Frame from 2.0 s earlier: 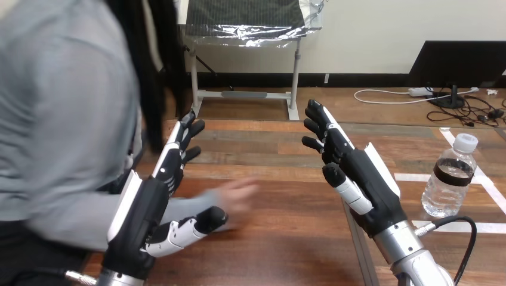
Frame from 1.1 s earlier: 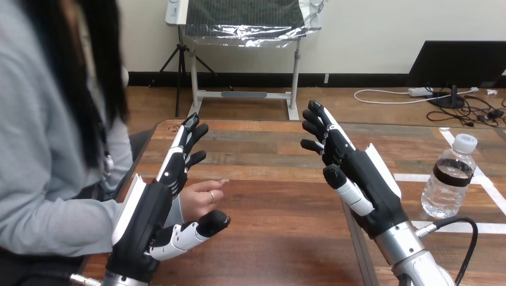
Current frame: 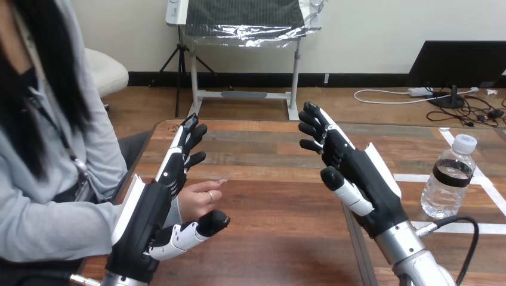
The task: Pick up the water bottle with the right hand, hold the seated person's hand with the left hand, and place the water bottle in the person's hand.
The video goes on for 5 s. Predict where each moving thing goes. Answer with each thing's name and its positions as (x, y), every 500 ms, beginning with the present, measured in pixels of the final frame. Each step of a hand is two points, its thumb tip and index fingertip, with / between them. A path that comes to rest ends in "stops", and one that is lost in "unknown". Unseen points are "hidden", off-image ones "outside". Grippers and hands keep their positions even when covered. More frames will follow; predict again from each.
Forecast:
left robot hand: (225, 218)/(195, 115) (225, 218)/(193, 115) (224, 218)/(191, 115) (221, 217)/(189, 116) (218, 216)/(187, 115) (219, 216)/(187, 115) (217, 215)/(187, 115) (212, 215)/(184, 116) (211, 219)/(183, 119) (209, 223)/(179, 122) (207, 228)/(179, 128)
right robot hand: (327, 172)/(307, 105) (336, 156)/(321, 87) (353, 132)/(345, 63) (379, 94)/(386, 28) (403, 58)/(429, 0) (418, 44)/(466, 0) (438, 49)/(491, 0) (455, 62)/(505, 8) (448, 81)/(505, 38) (437, 103)/(496, 73) (430, 125)/(485, 104)

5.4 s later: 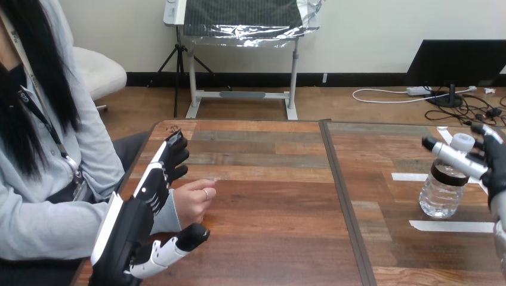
clear water bottle with black label: (449, 177) (448, 177) (446, 177) (445, 177) (442, 177) (443, 177) (447, 178) (450, 179) (440, 174) (422, 166) (401, 160)
left robot hand: (206, 231)/(179, 132) (204, 233)/(177, 133) (203, 235)/(175, 133) (203, 237)/(175, 134) (202, 238)/(175, 134) (200, 238)/(176, 134) (200, 238)/(177, 135) (199, 238)/(178, 136) (199, 237)/(179, 136) (203, 237)/(180, 135) (211, 242)/(185, 142)
right robot hand: (425, 142)/(475, 128) (419, 152)/(466, 137) (413, 161)/(456, 146) (410, 168)/(449, 152) (407, 177)/(437, 159) (409, 178)/(433, 163) (416, 176)/(436, 164) (422, 173)/(439, 165) (413, 167)/(430, 159) (396, 160)/(412, 151) (376, 155)/(391, 145)

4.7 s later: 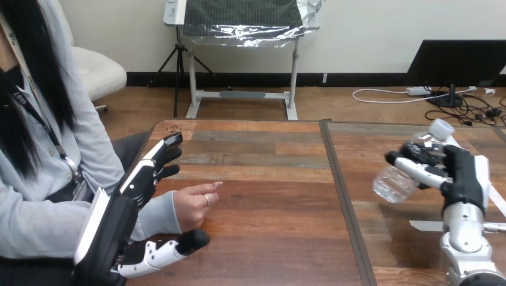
clear water bottle with black label: (413, 163) (393, 158) (377, 153) (368, 146) (364, 139) (361, 131) (359, 122) (358, 117) stops
left robot hand: (206, 238)/(180, 135) (215, 244)/(187, 146) (206, 249)/(187, 150) (181, 249)/(171, 155) (158, 248)/(156, 161) (138, 247)/(145, 166) (135, 248)/(142, 177) (137, 255)/(142, 194) (139, 259)/(143, 203) stops
right robot hand: (388, 157)/(403, 148) (368, 154)/(383, 144) (353, 149)/(367, 139) (344, 144)/(358, 133) (339, 137)/(352, 125) (336, 130)/(348, 118) (334, 123)/(346, 109) (334, 119)/(345, 104) (334, 118)/(345, 102) stops
person's hand with ring: (221, 183)/(217, 198) (222, 187)/(218, 200) (223, 187)/(218, 201) (223, 188)/(219, 201) (224, 188)/(219, 201) (225, 189)/(220, 201) (225, 192)/(220, 204) (225, 196)/(220, 206) stops

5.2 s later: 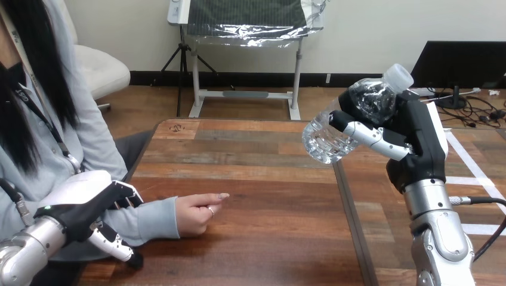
clear water bottle with black label: (355, 115) (354, 115) (353, 115) (353, 115) (350, 117) (339, 128) (326, 141) (320, 150) (318, 148) (315, 146) (312, 143)
left robot hand: (138, 262)/(141, 205) (139, 261)/(140, 205) (139, 259)/(140, 204) (140, 258)/(140, 203) (141, 255)/(139, 204) (142, 255)/(142, 205) (145, 256)/(145, 206) (149, 257)/(150, 205) (152, 256)/(155, 204) (156, 255)/(160, 201) (160, 251)/(166, 196)
right robot hand: (331, 118)/(342, 100) (331, 118)/(341, 99) (330, 118)/(340, 99) (330, 118)/(339, 99) (328, 120)/(337, 101) (318, 131)/(326, 112) (306, 145)/(313, 126) (301, 154)/(308, 136) (299, 152)/(306, 134) (297, 149)/(304, 131) (293, 146)/(300, 129)
person's hand with ring: (228, 195)/(221, 207) (228, 195)/(221, 207) (228, 194)/(221, 206) (229, 194)/(221, 206) (227, 198)/(219, 210) (229, 198)/(230, 218) (232, 197)/(244, 228) (236, 194)/(260, 238) (239, 192)/(265, 236) (241, 189)/(271, 232) (243, 180)/(280, 220)

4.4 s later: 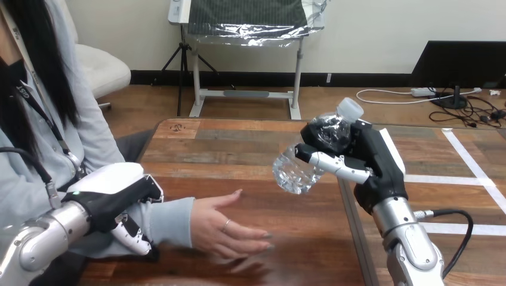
clear water bottle with black label: (316, 147) (312, 144) (309, 145) (307, 150) (300, 157) (288, 164) (284, 170) (282, 172) (281, 171) (280, 169) (282, 165)
left robot hand: (155, 256)/(159, 202) (159, 252)/(165, 197) (162, 250)/(169, 194) (164, 248)/(170, 192) (168, 245)/(175, 188) (175, 240)/(181, 182) (177, 239)/(184, 182) (181, 238)/(187, 180) stops
right robot hand: (298, 150)/(304, 132) (294, 147)/(300, 129) (291, 148)/(297, 130) (289, 154)/(296, 136) (281, 161)/(288, 144) (270, 169)/(277, 152) (263, 178)/(269, 161) (260, 180)/(266, 163) (259, 179)/(265, 162) (258, 177)/(264, 160) (259, 173)/(265, 156)
person's hand with ring: (241, 190)/(270, 235) (242, 181)/(278, 223) (243, 174)/(283, 214) (243, 169)/(284, 209) (248, 165)/(288, 206) (255, 161)/(294, 202) (258, 174)/(292, 205) (258, 176)/(290, 207) (257, 175)/(289, 206) (257, 174)/(288, 205) (258, 170)/(290, 201)

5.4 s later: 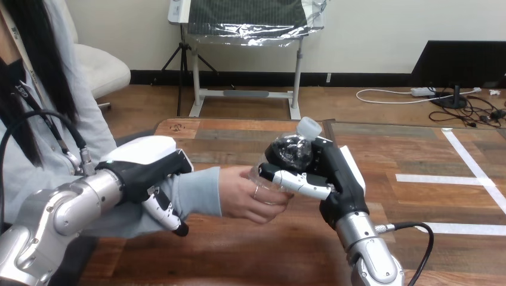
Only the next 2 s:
left robot hand: (184, 231)/(190, 172) (187, 228)/(194, 169) (196, 221)/(203, 156) (205, 215)/(211, 143) (210, 211)/(217, 135)
right robot hand: (262, 169)/(268, 153) (263, 168)/(270, 152) (262, 168)/(273, 143) (261, 168)/(276, 133) (260, 167)/(277, 127)

